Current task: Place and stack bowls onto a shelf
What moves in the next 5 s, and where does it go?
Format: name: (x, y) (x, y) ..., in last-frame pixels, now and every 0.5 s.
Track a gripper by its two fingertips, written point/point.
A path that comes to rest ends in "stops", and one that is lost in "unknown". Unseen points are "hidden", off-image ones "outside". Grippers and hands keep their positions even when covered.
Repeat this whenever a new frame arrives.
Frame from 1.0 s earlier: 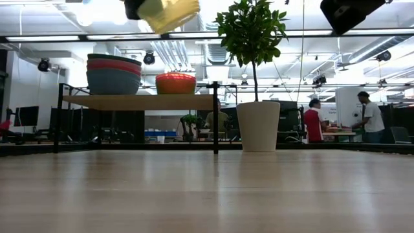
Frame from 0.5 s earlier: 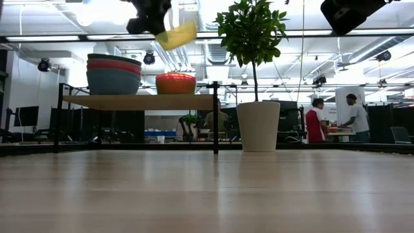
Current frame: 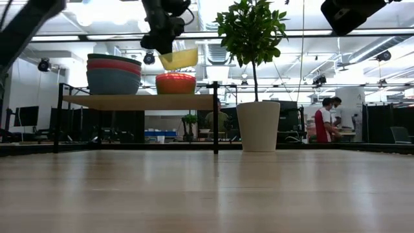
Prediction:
translucent yellow bowl: (179, 59) (174, 74) (173, 78) stops
robot's left gripper: (169, 60)/(169, 60) (164, 73)/(164, 73) (164, 72)/(165, 71) (178, 61)/(180, 60) (182, 63)/(182, 63) (175, 53)/(175, 53) (169, 63)/(169, 63) (172, 69)/(172, 69) (183, 38)/(183, 38) outside (114, 9)/(114, 9)
robot's right gripper: outside/(338, 0) outside/(339, 3) (343, 0)/(339, 3) (340, 5)/(336, 8) (340, 5)/(336, 8) (340, 15)/(336, 17) (333, 8)/(330, 11) (333, 9)/(330, 12) (324, 6)/(321, 8) (303, 4)/(301, 5) (315, 19)/(313, 20)

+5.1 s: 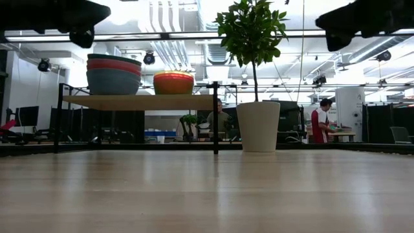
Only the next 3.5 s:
robot's left gripper: (111, 10)/(111, 10) (105, 23)/(105, 23) (105, 40)/(105, 40) (109, 74)/(109, 74) (109, 79)/(109, 79) stops
robot's right gripper: (320, 18)/(318, 19) (333, 17)/(331, 19) (328, 52)/(327, 53) (327, 56)/(326, 57) stops

